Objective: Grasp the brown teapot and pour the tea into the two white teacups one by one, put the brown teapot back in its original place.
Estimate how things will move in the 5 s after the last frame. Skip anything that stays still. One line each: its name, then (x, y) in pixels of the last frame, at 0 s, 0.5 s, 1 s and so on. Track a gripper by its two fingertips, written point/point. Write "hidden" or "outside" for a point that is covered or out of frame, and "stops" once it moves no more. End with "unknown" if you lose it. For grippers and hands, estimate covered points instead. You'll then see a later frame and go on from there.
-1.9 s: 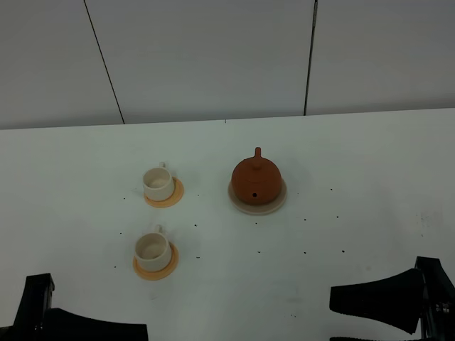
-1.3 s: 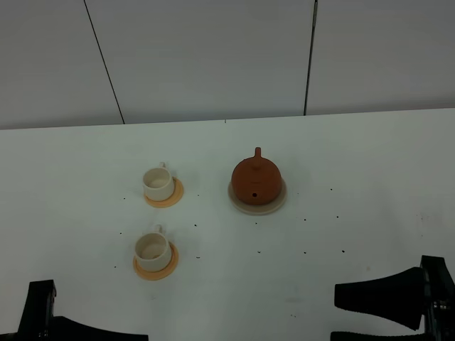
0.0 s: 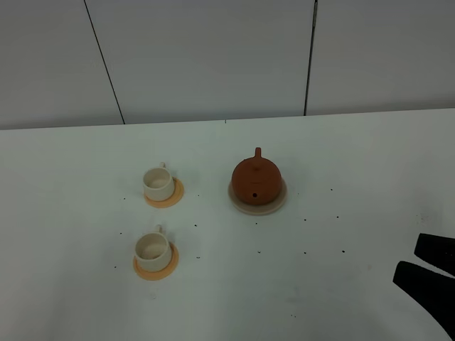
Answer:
right gripper: (417, 245)/(396, 273) (417, 245)/(396, 273) (417, 245)/(396, 273) (415, 248)/(395, 275) (413, 250)/(393, 278) (411, 250)/(393, 277) (419, 236)/(399, 253) (397, 191)/(387, 196) (375, 154)/(365, 154) (367, 130)/(345, 127) (351, 134)/(331, 134)

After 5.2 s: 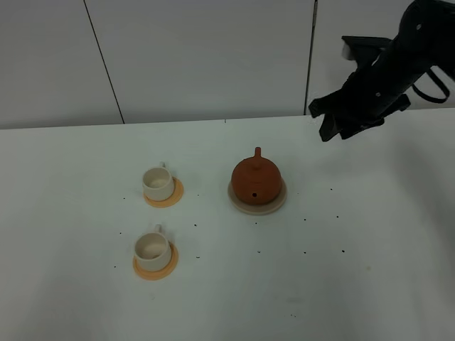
right gripper: (345, 136)/(325, 137) (327, 126)/(311, 121) (342, 129)/(311, 120) (357, 132)/(311, 118) (366, 132)/(309, 115) (376, 129)/(312, 112) (396, 126)/(335, 117) (384, 130)/(325, 118) (367, 136)/(316, 119) (354, 136)/(311, 118) (341, 136)/(307, 116)

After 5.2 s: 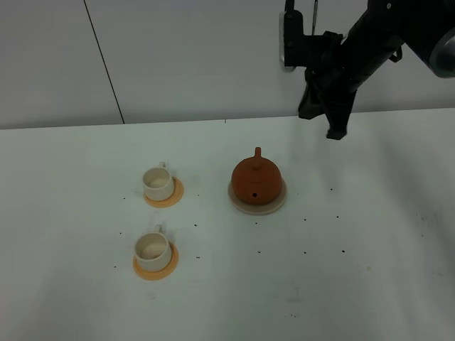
right gripper: (336, 136)/(305, 115) (325, 134)/(297, 114) (318, 130)/(295, 108) (298, 112)/(284, 92) (281, 133)/(269, 108) (264, 154)/(254, 126) (261, 166)/(250, 136) (263, 172)/(250, 144) (264, 175)/(250, 148) (268, 174)/(254, 148) (266, 171)/(254, 145)

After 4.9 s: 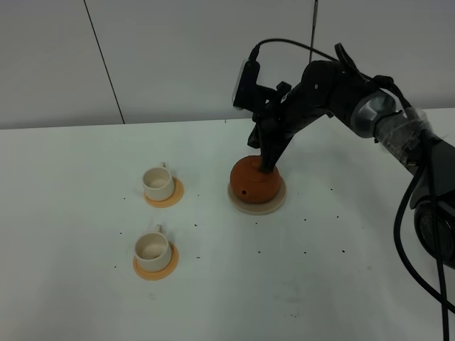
right gripper: (266, 170)/(253, 144) (269, 176)/(257, 151) (272, 176)/(261, 151) (276, 176)/(265, 151) (279, 176)/(269, 152) (280, 177)/(274, 155) (280, 174)/(275, 154) (304, 163)/(290, 147) (328, 157)/(302, 144) (337, 162)/(303, 152) (336, 174)/(302, 165)

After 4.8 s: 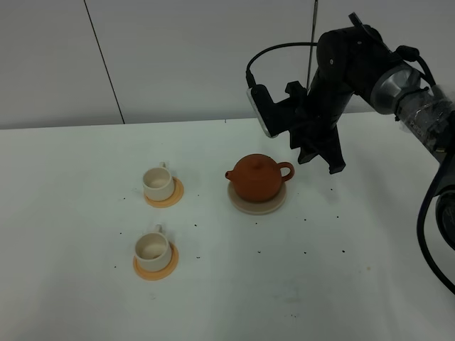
right gripper: (337, 169)/(303, 161) (333, 177)/(299, 170) (327, 180)/(292, 173) (322, 182)/(287, 173) (321, 183)/(286, 174) (323, 184)/(288, 176) (323, 184)/(288, 176) (322, 184)/(287, 174) (320, 184)/(285, 173) (319, 186)/(286, 174) (315, 182)/(284, 170)

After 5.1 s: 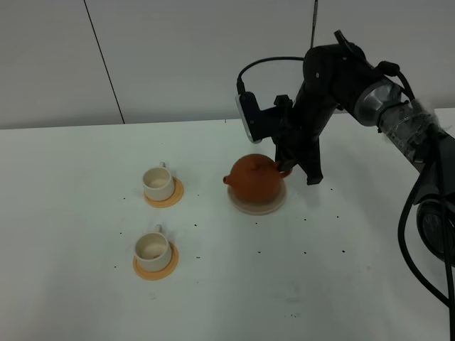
brown teapot: (255, 178) (253, 169) (257, 164) (256, 158) (252, 149) (244, 143) (225, 148) (205, 153) (199, 165) (199, 181) (200, 196)
right gripper: (314, 180)/(283, 168) (308, 176)/(282, 162) (302, 176)/(284, 161) (295, 172)/(283, 156) (287, 166)/(278, 149) (276, 162)/(270, 145) (258, 168)/(252, 150) (240, 174)/(233, 156) (234, 186)/(227, 167) (234, 200)/(227, 180) (235, 215)/(227, 194)

